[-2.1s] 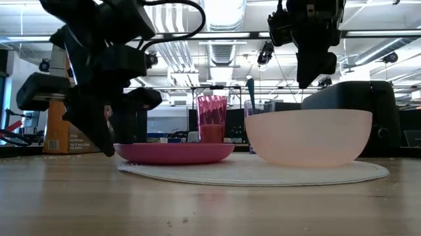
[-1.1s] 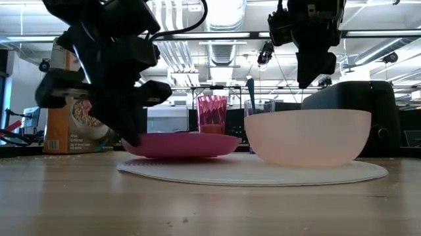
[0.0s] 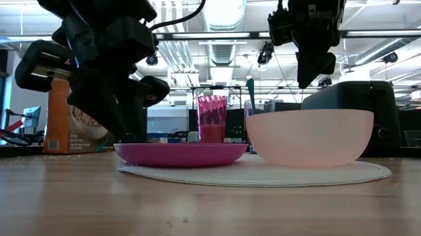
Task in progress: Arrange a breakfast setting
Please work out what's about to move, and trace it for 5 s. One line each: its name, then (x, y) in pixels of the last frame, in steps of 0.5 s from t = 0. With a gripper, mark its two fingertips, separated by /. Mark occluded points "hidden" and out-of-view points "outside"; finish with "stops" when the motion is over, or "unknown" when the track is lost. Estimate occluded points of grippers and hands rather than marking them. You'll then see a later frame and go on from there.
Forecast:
translucent pink tumbler: (212, 123) (212, 123) (212, 123) (212, 123) (212, 123) (212, 123) (212, 122) (212, 116) (216, 107) (218, 110) (219, 117)
robot's left gripper: (138, 137)/(124, 137) (143, 111)/(131, 113) (170, 102)/(163, 104) (201, 78)/(199, 80) (212, 92)/(209, 94) (212, 106)/(210, 107) (207, 109)/(207, 109) (203, 97)/(203, 97) (206, 84)/(206, 84) (208, 91)/(208, 91) (208, 101)/(207, 100)
robot's right gripper: (297, 79)/(298, 83) (278, 67)/(280, 70) (275, 61)/(275, 65) (276, 62)/(275, 65) (280, 64)/(280, 67) (281, 66)/(281, 69) (281, 66)/(281, 69) (281, 66)/(281, 69) (292, 71)/(292, 74) stops

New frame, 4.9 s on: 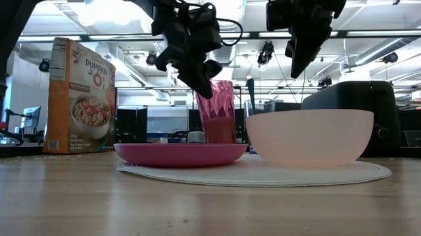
robot's left gripper: (209, 100)/(208, 99) (209, 100)/(206, 100) (210, 85)/(206, 84) (191, 53)/(187, 51) (145, 25)/(140, 21) (124, 32)/(120, 27) (128, 55)/(124, 50) (139, 58)/(135, 53) (143, 54)/(140, 49) (146, 51)/(142, 47) (148, 55)/(145, 50)
robot's right gripper: (292, 71)/(291, 74) (292, 71)/(291, 74) (292, 71)/(291, 74) (293, 71)/(292, 74) (295, 60)/(293, 63) (302, 61)/(301, 63) (306, 60)/(305, 63) (322, 58)/(320, 62) (333, 62)/(330, 65) (336, 64)/(333, 67) (332, 67)/(330, 70)

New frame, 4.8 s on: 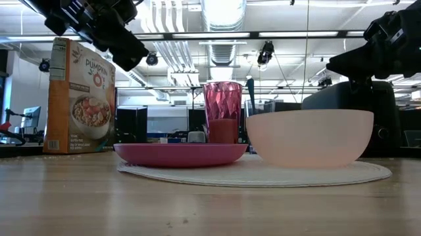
robot's left gripper: (147, 54)/(143, 49) (152, 67)/(149, 62) (148, 84)/(147, 82) (138, 75)/(142, 70) (115, 40)/(125, 35) (90, 34)/(103, 33) (82, 36)/(97, 32) (84, 43)/(101, 38) (80, 56)/(97, 53) (59, 71)/(80, 73) (47, 82)/(73, 86)

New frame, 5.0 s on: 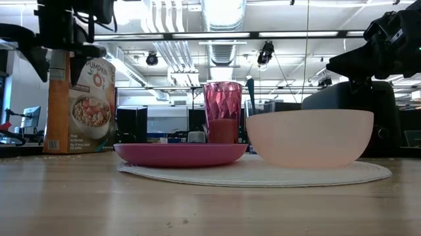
orange pumpkin cereal box: (80, 99) (80, 99) (79, 99) (81, 100) (83, 100) (94, 89) (105, 74) (111, 53) (116, 33) (125, 20) (148, 8)
robot's left gripper: (47, 82)/(73, 86) (43, 85)/(73, 90) (42, 85)/(74, 92) (63, 93)/(90, 96) (66, 96)/(86, 99) (82, 92)/(83, 92) (111, 54)/(111, 54) (100, 25)/(100, 25) (112, 6)/(112, 6) outside outside

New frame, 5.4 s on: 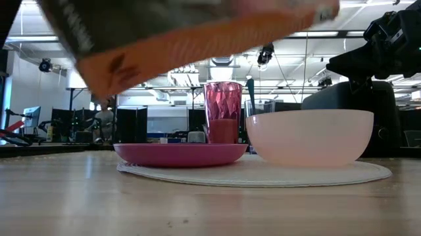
orange pumpkin cereal box: (168, 0) (177, 0) (212, 0) (253, 2) (280, 1) (289, 0) (285, 2) (259, 12) (206, 34) (177, 31) (155, 20)

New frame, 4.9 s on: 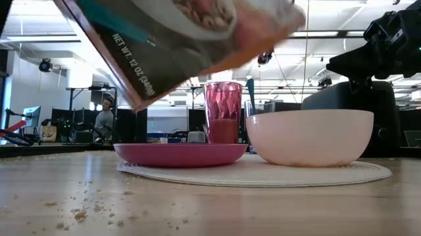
orange pumpkin cereal box: (168, 16) (105, 36) (82, 82) (78, 94) (87, 90) (100, 90) (102, 96) (95, 98) (88, 101) (83, 100) (78, 99)
robot's left gripper: outside outside (93, 40)/(93, 40) (91, 61)/(91, 61) (98, 56)/(98, 56) (106, 66)/(106, 66) (101, 89)/(101, 89) (93, 96)/(93, 96) (80, 99)/(82, 99) (71, 97)/(82, 101) (69, 98)/(81, 103)

